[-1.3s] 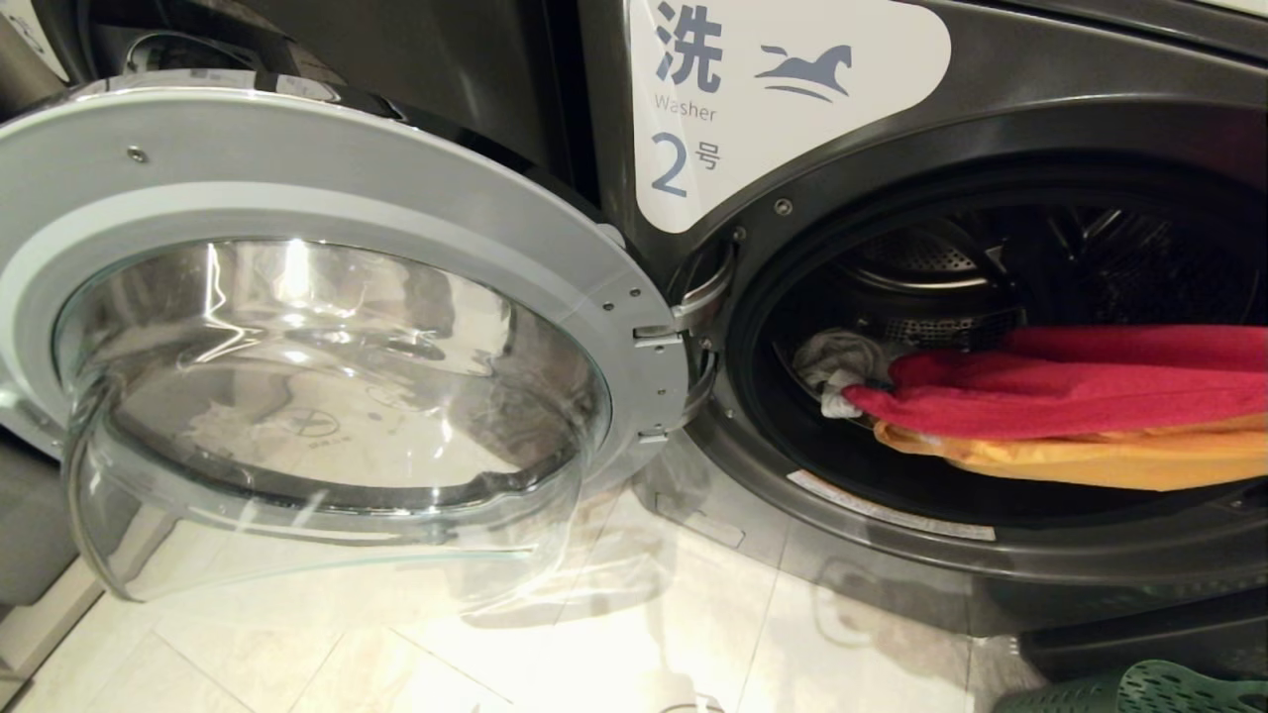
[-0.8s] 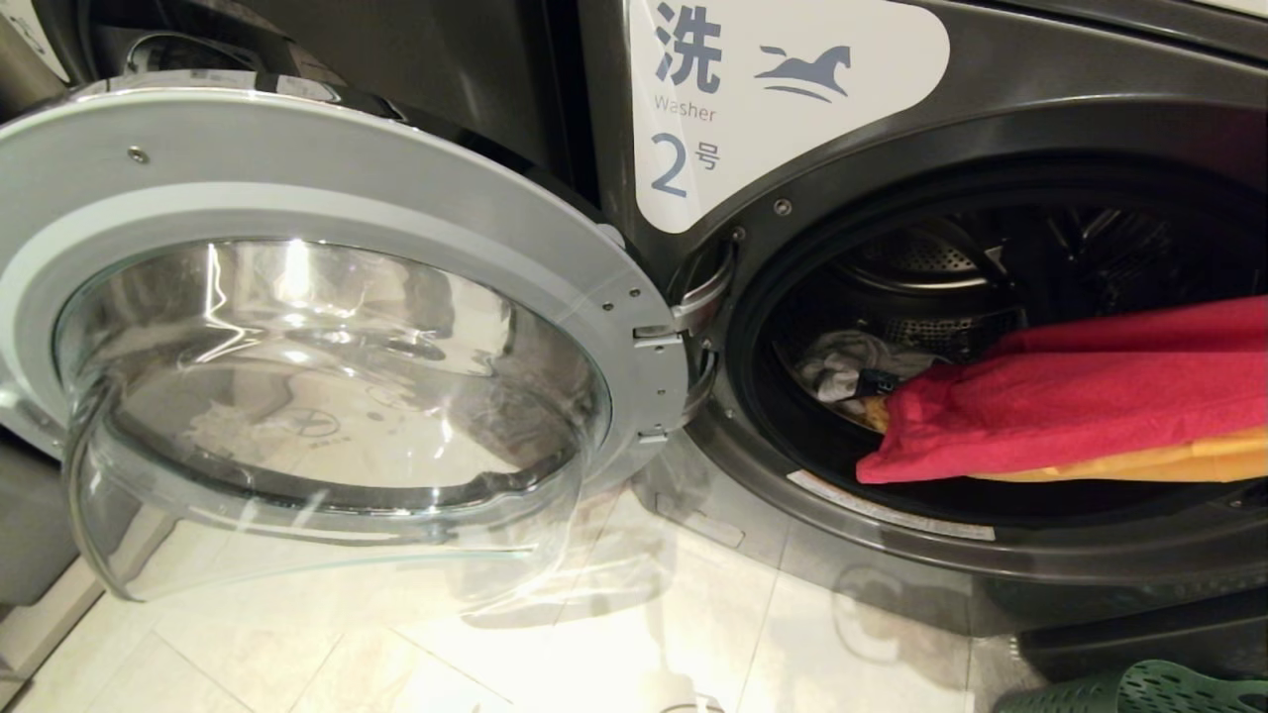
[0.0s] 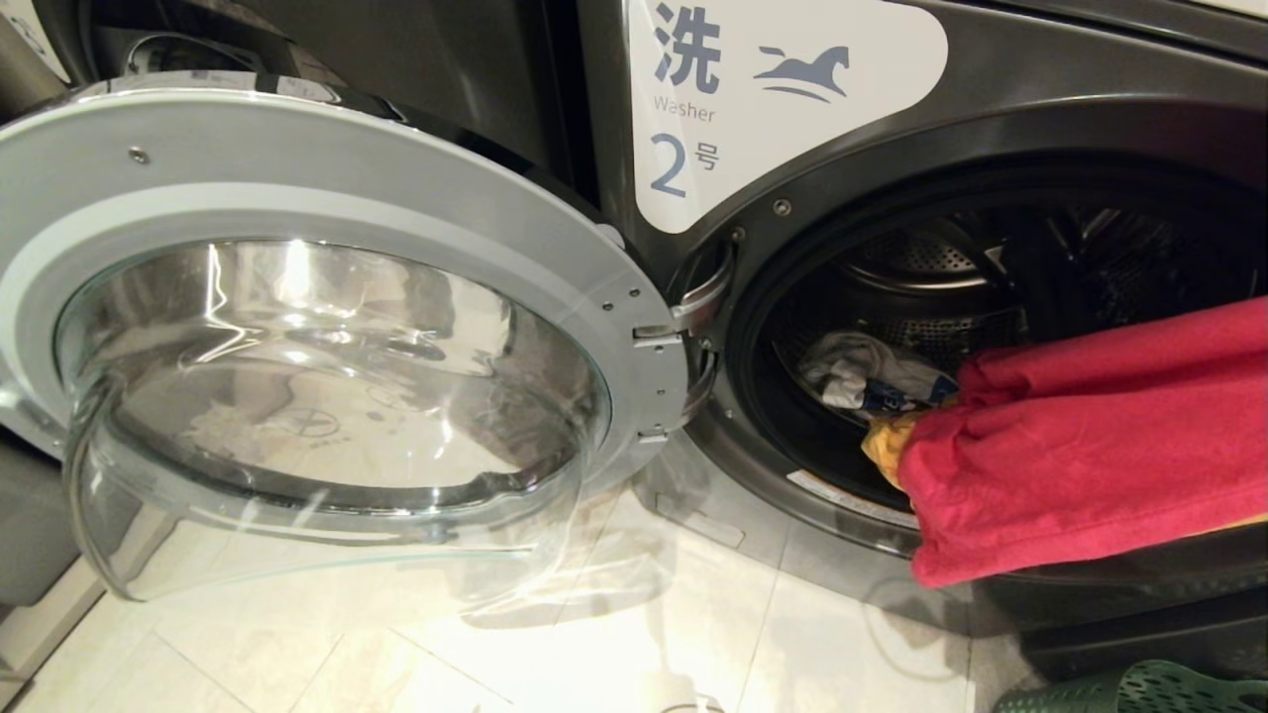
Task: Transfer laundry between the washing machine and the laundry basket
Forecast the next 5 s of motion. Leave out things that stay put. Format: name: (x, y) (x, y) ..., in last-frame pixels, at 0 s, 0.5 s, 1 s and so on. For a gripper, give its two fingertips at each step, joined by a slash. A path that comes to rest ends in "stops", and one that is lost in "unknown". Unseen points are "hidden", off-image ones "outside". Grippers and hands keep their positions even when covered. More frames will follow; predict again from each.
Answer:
red garment: (1106, 442) (1116, 452) (1127, 462) (1138, 471) (1142, 469) (1147, 465) (1148, 473) (1129, 514) (1105, 545) (1143, 518) (1150, 507)
yellow garment: (1080, 475) (1063, 490) (1046, 505) (1031, 521) (1036, 547) (1044, 566) (1044, 580) (1017, 623) (998, 667) (1058, 649) (1075, 671)
white shirt with blue print: (874, 376) (874, 378) (874, 379) (874, 380) (875, 381) (876, 382) (876, 382) (853, 377) (759, 362) (619, 357) (596, 360)

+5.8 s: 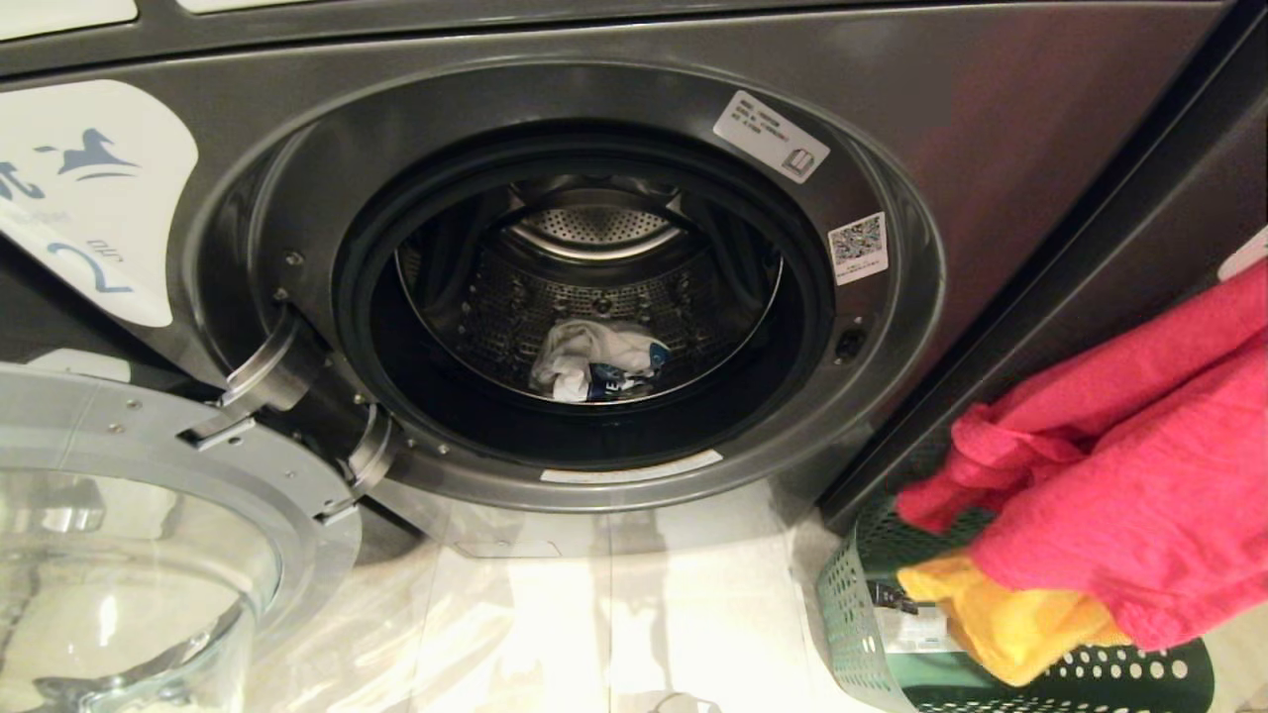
red garment: (1129, 467) (1144, 490) (1129, 515) (1142, 550) (1040, 545) (911, 590) (911, 590) (916, 593) (986, 638) (1070, 687) hidden
yellow garment: (1026, 606) (1058, 617) (1020, 612) (1073, 656) (971, 662) (935, 665) (935, 665) (940, 667) (1008, 697) hidden hidden
white shirt with blue print: (596, 360) (596, 360) (596, 360) (596, 360) (596, 360) (596, 360) (596, 360) (602, 360) (690, 357) (834, 374) (939, 401)

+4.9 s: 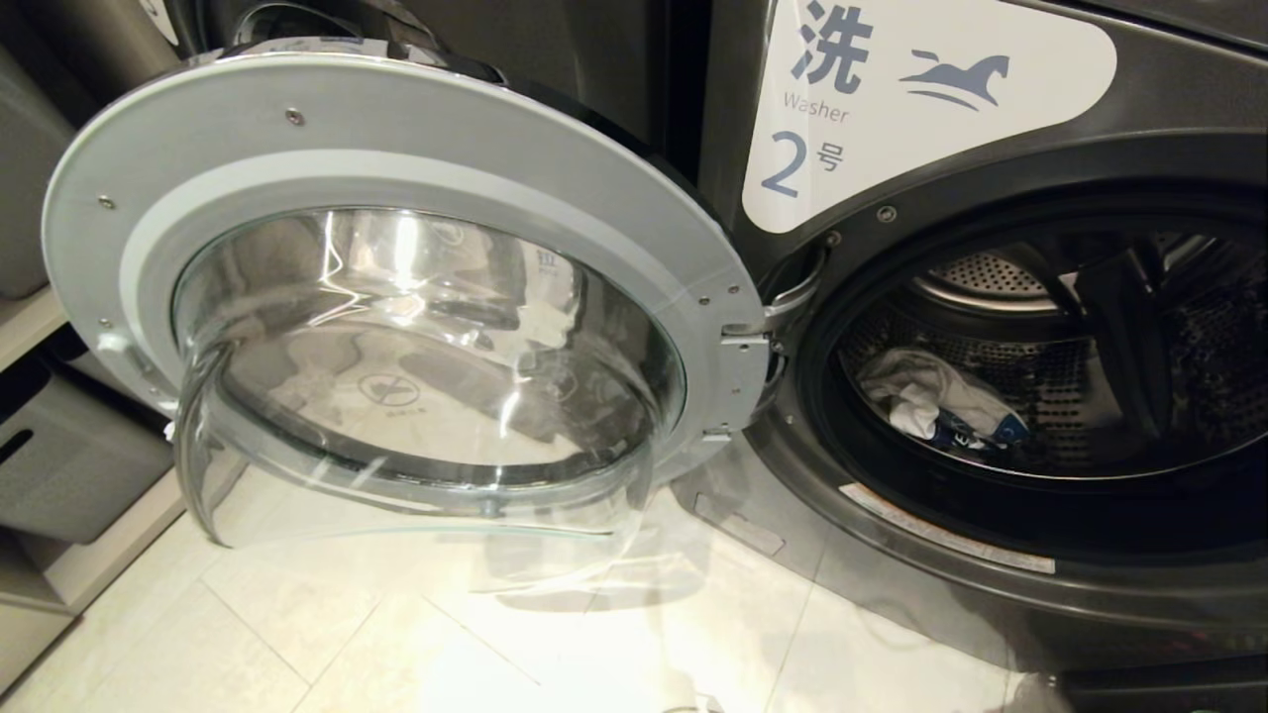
robot's right gripper: outside outside outside/(1202, 683) outside (877, 614)/(1012, 686) (859, 492)/(958, 560) (854, 394)/(939, 424) (886, 373)/(969, 396) (888, 377)/(968, 400) (905, 378)/(952, 392) (941, 394)/(946, 396)

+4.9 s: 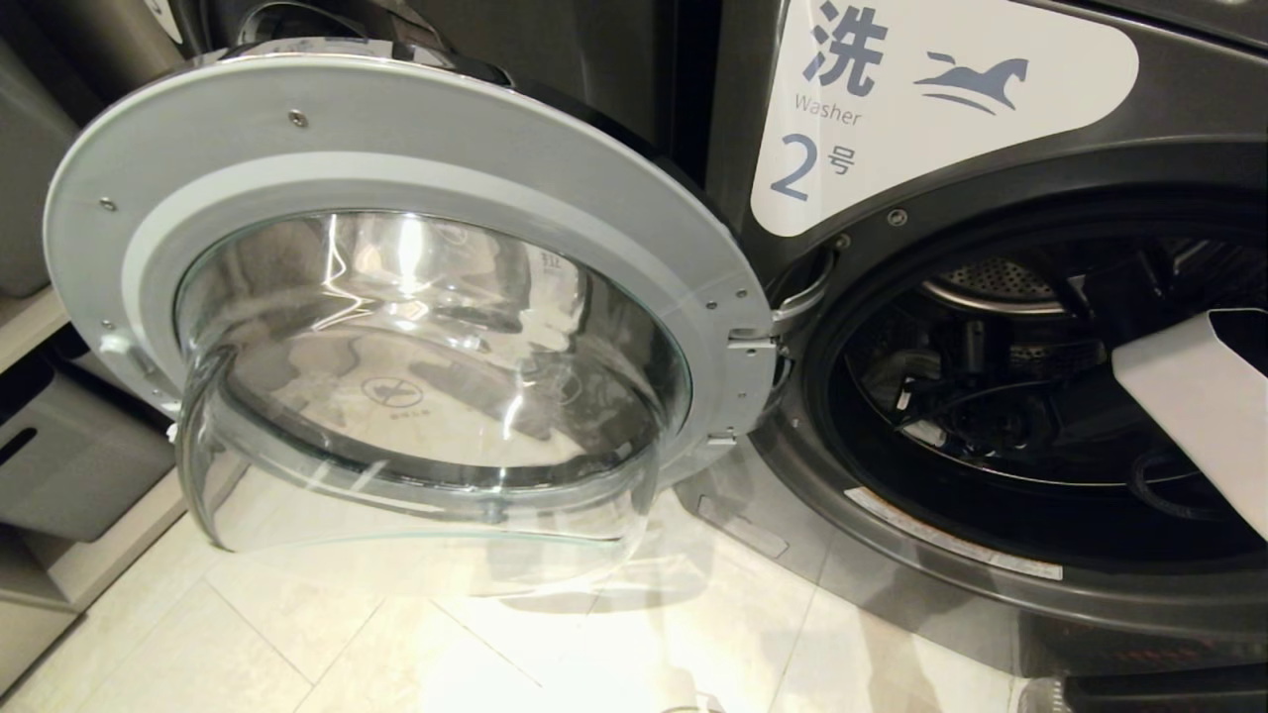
white shirt with blue print: (943, 404) (944, 404) (948, 409) (962, 423) (976, 469) (986, 540) (1067, 529) (1090, 571) (1131, 574) (1103, 505) (1131, 531)
robot's right gripper: (934, 392)/(940, 394) (952, 395)/(957, 397) (970, 399)/(976, 400) (983, 438)/(990, 439) (995, 449)/(1002, 448) (1060, 513)/(1068, 505) outside stops

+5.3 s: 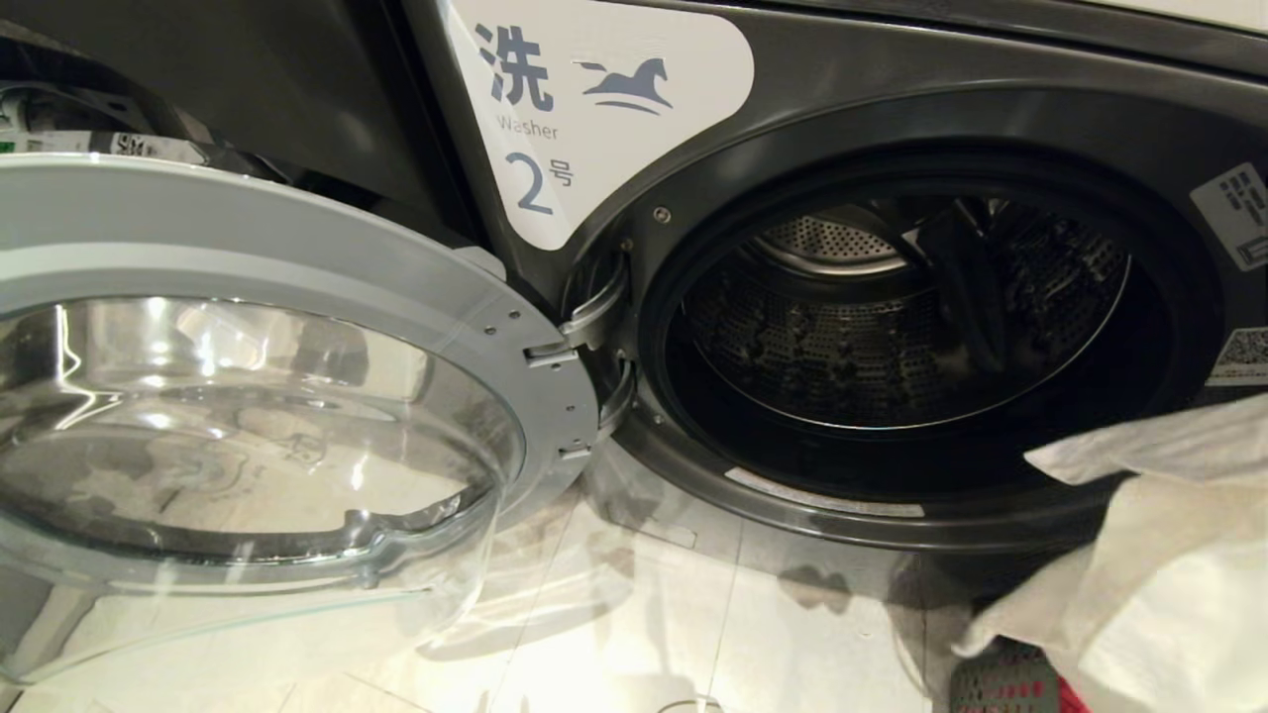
red garment: (1062, 699) (1022, 667) (890, 589) (831, 560) stops
yellow garment: hidden hidden (918, 658) (861, 624) stops
white shirt with blue print: (1153, 555) (1089, 507) (1138, 558) (1182, 554) (1153, 539) (1150, 450) (1127, 412) (1078, 421) (1064, 429) (1070, 431) (1018, 467)

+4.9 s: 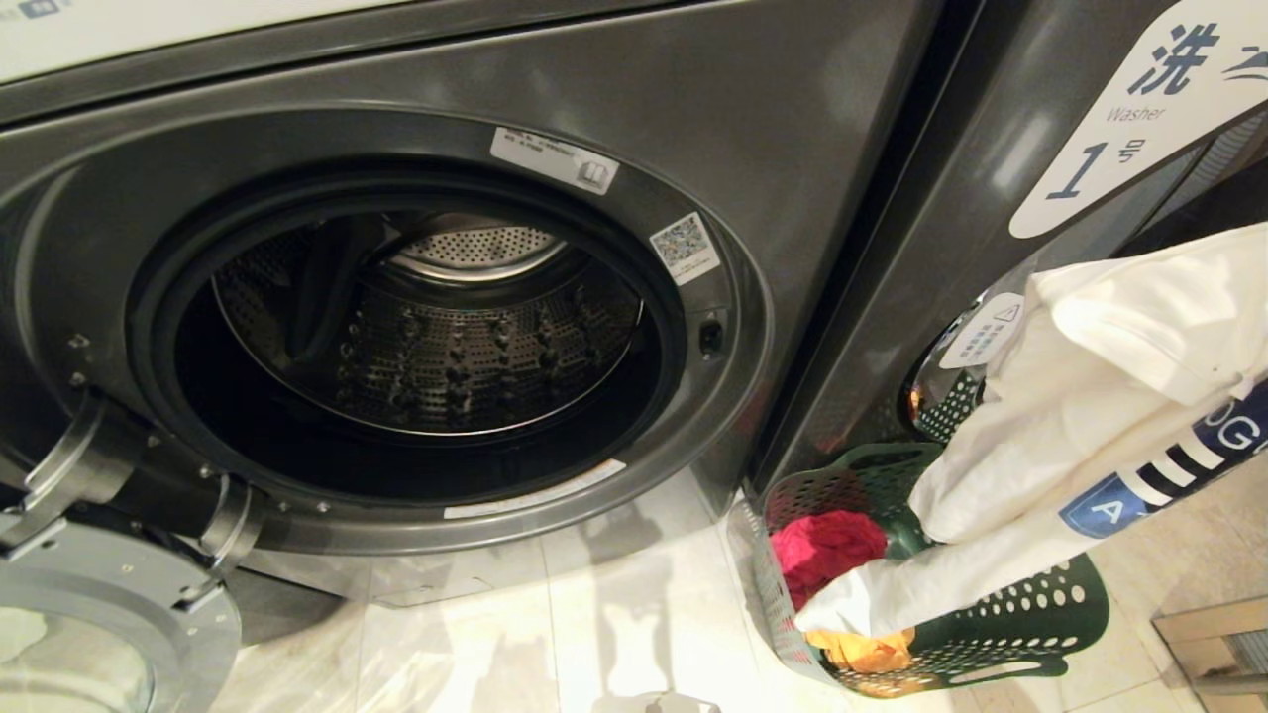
white shirt with blue print: (1070, 426) (877, 580) (864, 590) (864, 590) (864, 590) (864, 590) (864, 590) (864, 590) (864, 590) (862, 594) (856, 616)
robot's right gripper: outside (1249, 254)/outside (1155, 301)/outside outside (1248, 682)/(1251, 678) outside outside outside outside outside outside

